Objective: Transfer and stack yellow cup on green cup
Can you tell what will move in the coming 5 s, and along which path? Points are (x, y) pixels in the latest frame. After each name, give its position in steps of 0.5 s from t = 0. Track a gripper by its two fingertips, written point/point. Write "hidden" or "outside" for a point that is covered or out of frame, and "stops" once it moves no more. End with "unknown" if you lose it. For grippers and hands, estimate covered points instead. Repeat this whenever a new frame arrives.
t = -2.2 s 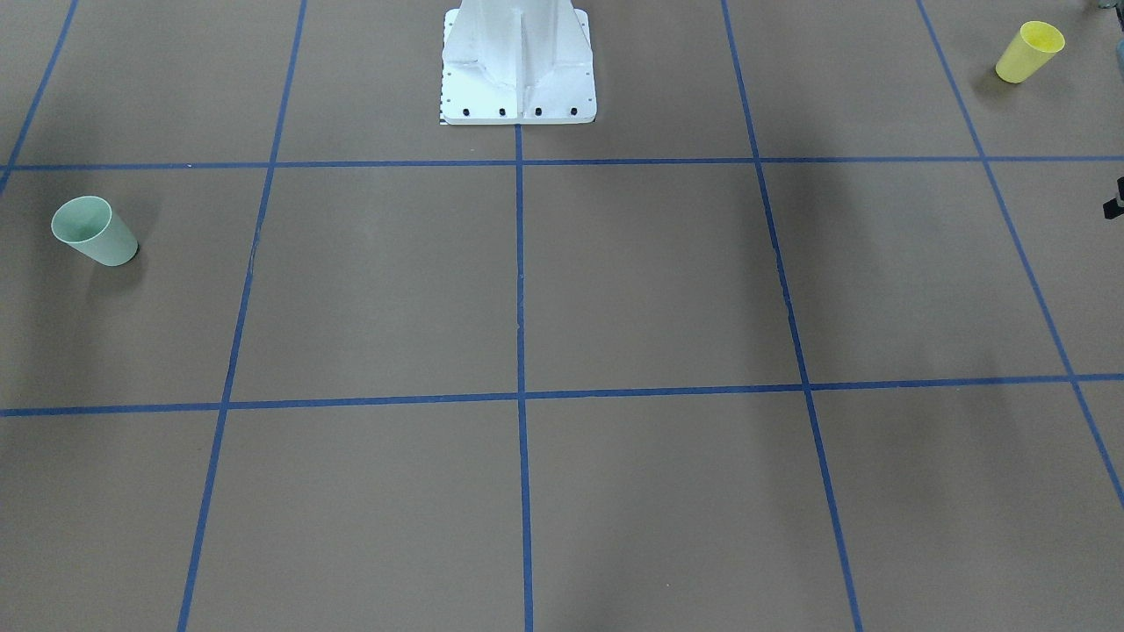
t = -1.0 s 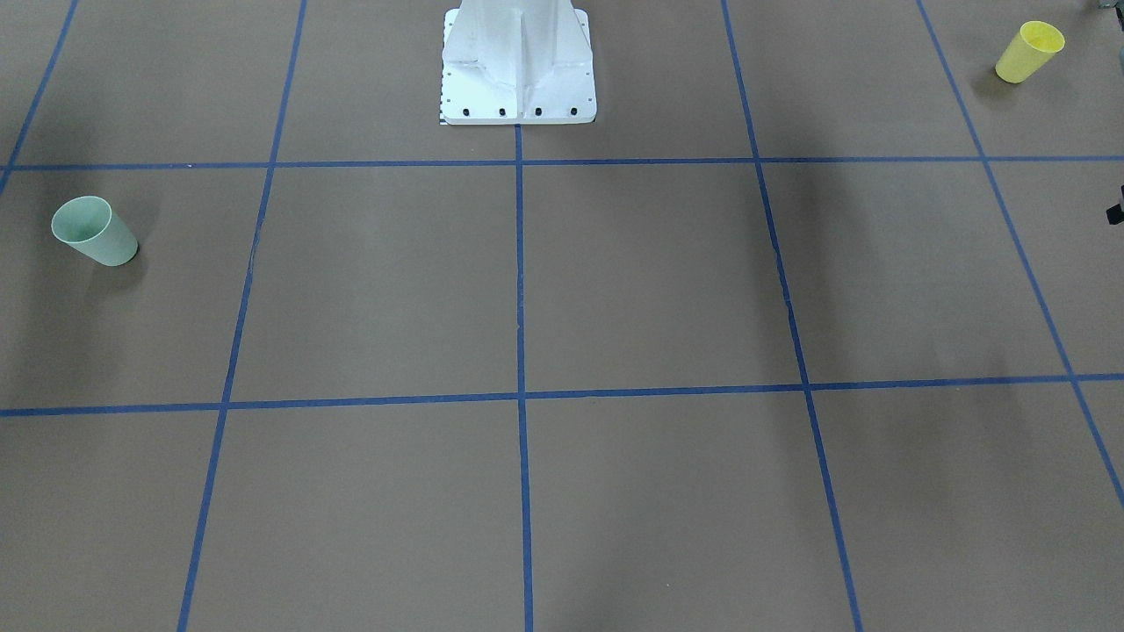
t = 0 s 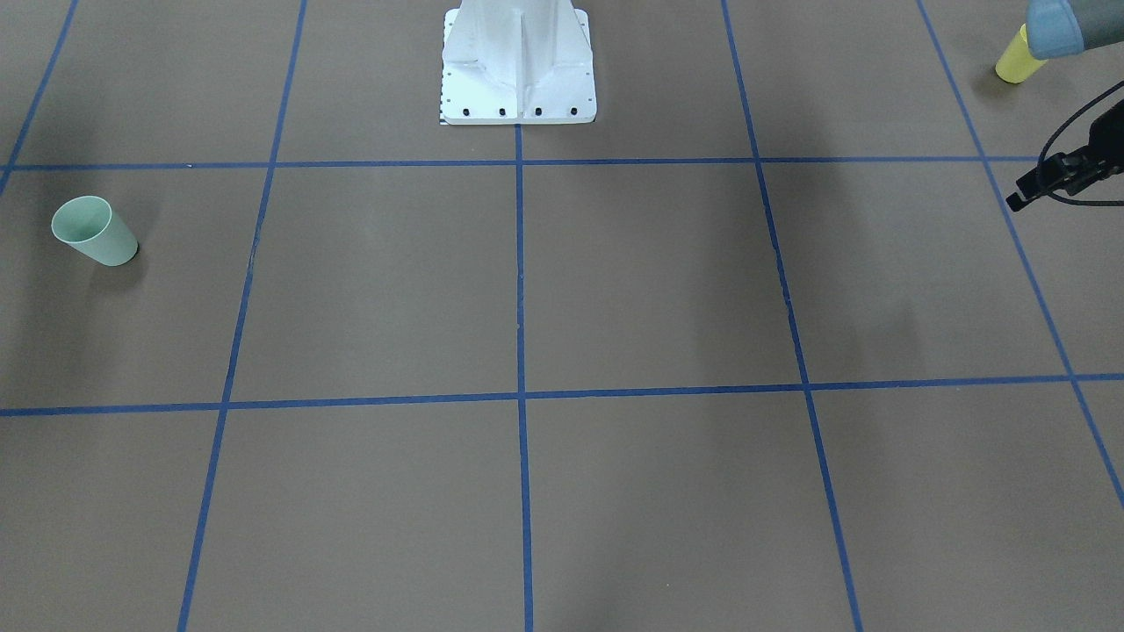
robot's left gripper: (1065, 192)/(1013, 207) (1061, 177)/(1022, 215) (1053, 165)/(1033, 215) (1039, 118)/(1047, 171) (1028, 82)/(1055, 127) (1002, 77)/(1031, 117) (1016, 72)/(1045, 110) (1007, 64)/(1040, 99) (1000, 50)/(1033, 84) stops

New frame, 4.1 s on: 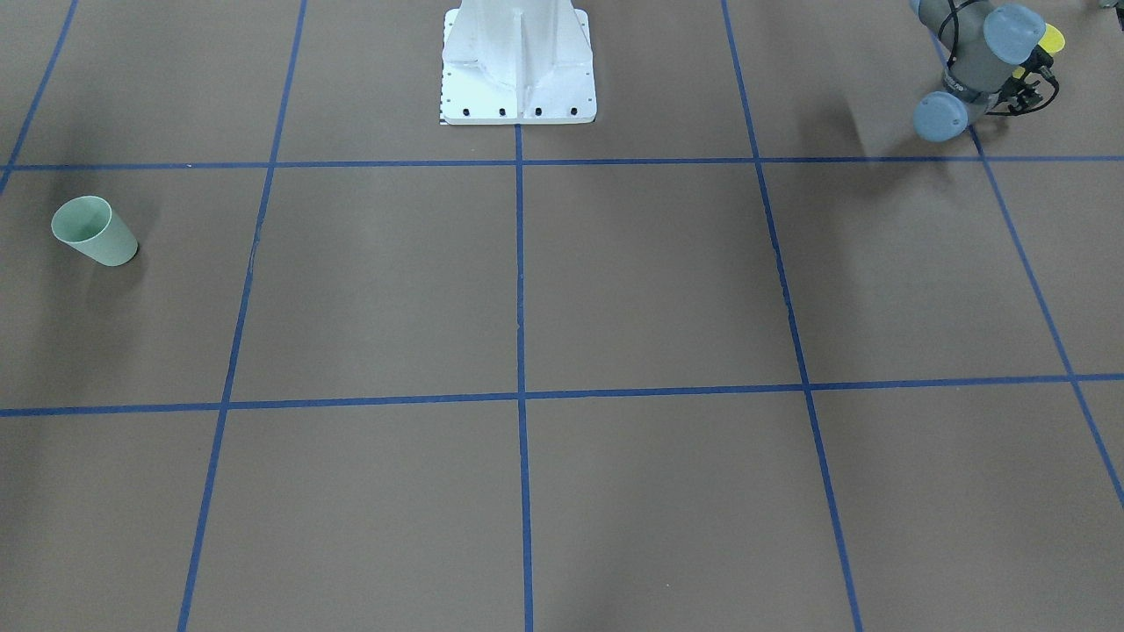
yellow cup: (1029, 51) (1029, 51) (1029, 51) (1029, 51) hidden hidden hidden hidden (1092, 209) (1002, 281) (912, 353)
robot's left gripper: (1002, 49)/(1036, 82) (1004, 47)/(1038, 80) (1002, 44)/(1037, 75) (1013, 41)/(1043, 66) (1054, 23)/(1081, 46) outside outside outside (1095, 218)/(1075, 246) (1053, 296)/(1022, 322) (893, 380)/(851, 398)

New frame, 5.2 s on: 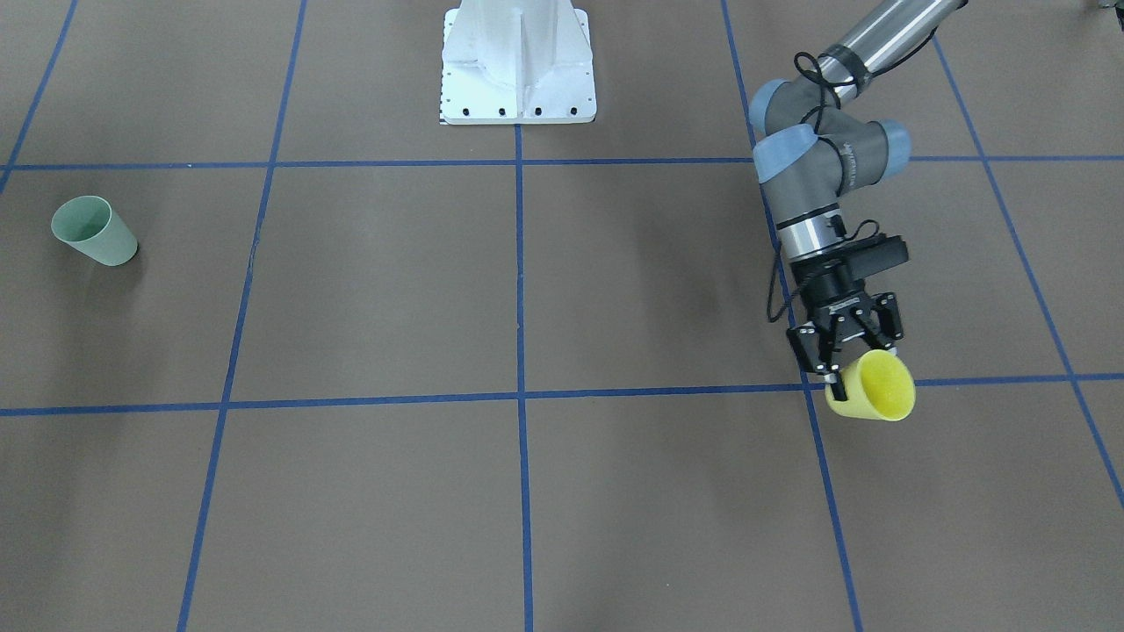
yellow cup: (871, 386) (739, 353) (606, 320) (474, 287) (468, 279) (466, 271) (463, 265) (461, 265) (459, 265) stops
robot's left gripper: (801, 401)/(753, 412) (626, 377)/(578, 363) (496, 326)/(453, 301) (494, 305)/(459, 276) (496, 292)/(463, 260) (489, 289)/(456, 257) (478, 287)/(445, 254) (477, 287)/(444, 254) (478, 288)/(444, 255) (477, 287)/(444, 254) (472, 283)/(438, 248)
robot's right gripper: (27, 284)/outside (181, 310)/(109, 331) (324, 299)/(254, 320) (388, 304)/(318, 327) (418, 299)/(350, 322) (443, 289)/(375, 311) (455, 281)/(392, 301) (456, 277)/(409, 291) (449, 276)/(423, 285) (444, 277)/(432, 280) (442, 275)/(436, 277)

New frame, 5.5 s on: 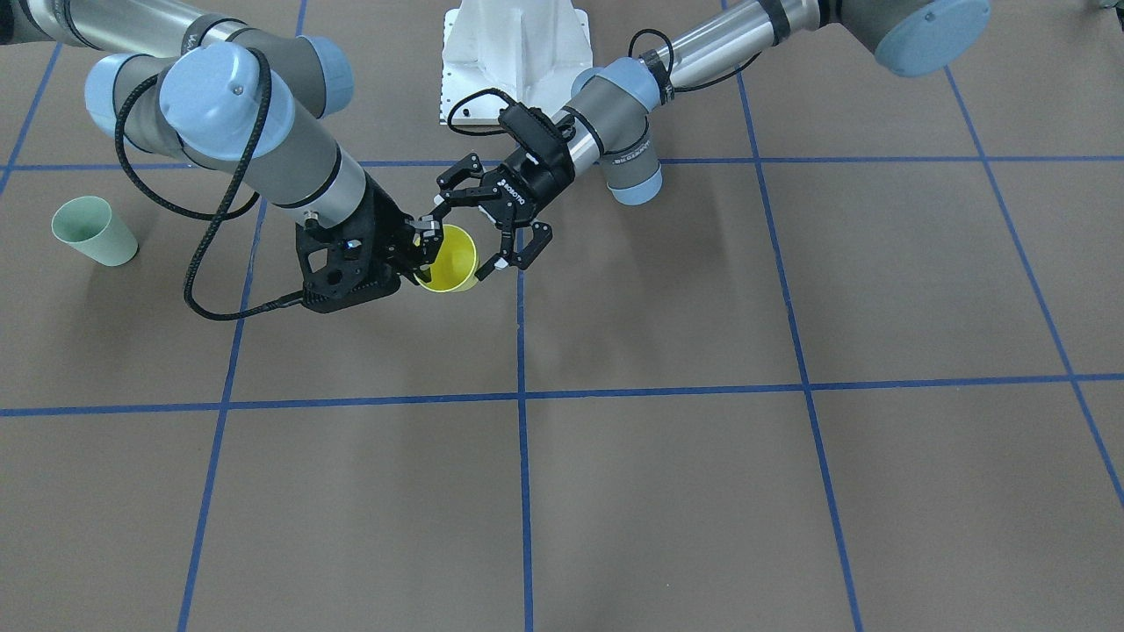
yellow cup: (448, 260) (351, 283) (238, 278) (116, 256) (42, 237) (33, 222) (33, 212) (43, 209) (53, 205) (69, 211) (84, 221)
robot's left gripper: (475, 276)/(428, 228) (475, 273)/(427, 224) (494, 297)/(440, 250) (580, 406)/(513, 379) (691, 459)/(622, 453) (798, 446)/(726, 442) (883, 403)/(814, 391) (897, 358)/(831, 343) (902, 337)/(836, 321) (909, 321)/(844, 305) (962, 285)/(897, 270)
robot's right gripper: (428, 282)/(422, 284) (354, 303)/(350, 304) (180, 298)/(177, 298) (67, 269)/(64, 269) outside outside (11, 220)/(8, 220) (29, 210)/(26, 210) (32, 213)/(29, 213) (44, 213)/(28, 216) (57, 231)/outside

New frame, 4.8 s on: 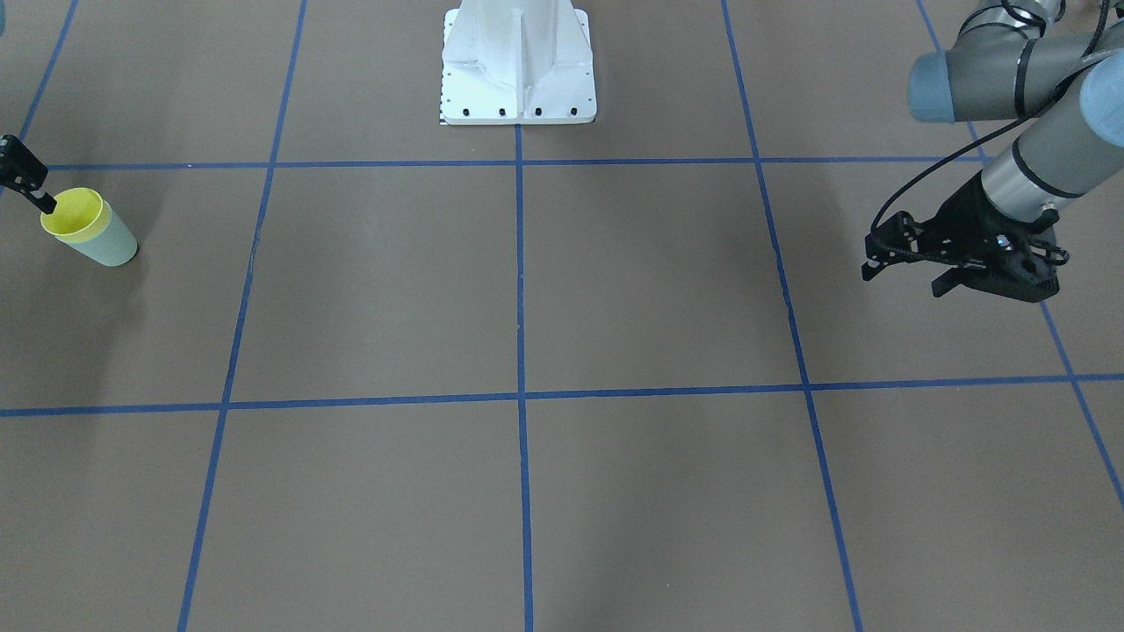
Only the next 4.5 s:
robot's left gripper: (929, 294)/(865, 278) (1046, 285)/(977, 268) outside/(1087, 259) outside/(1119, 249) outside/(1103, 240) stops
robot's right gripper: (57, 217)/(12, 224) (36, 268)/outside outside outside outside outside stops

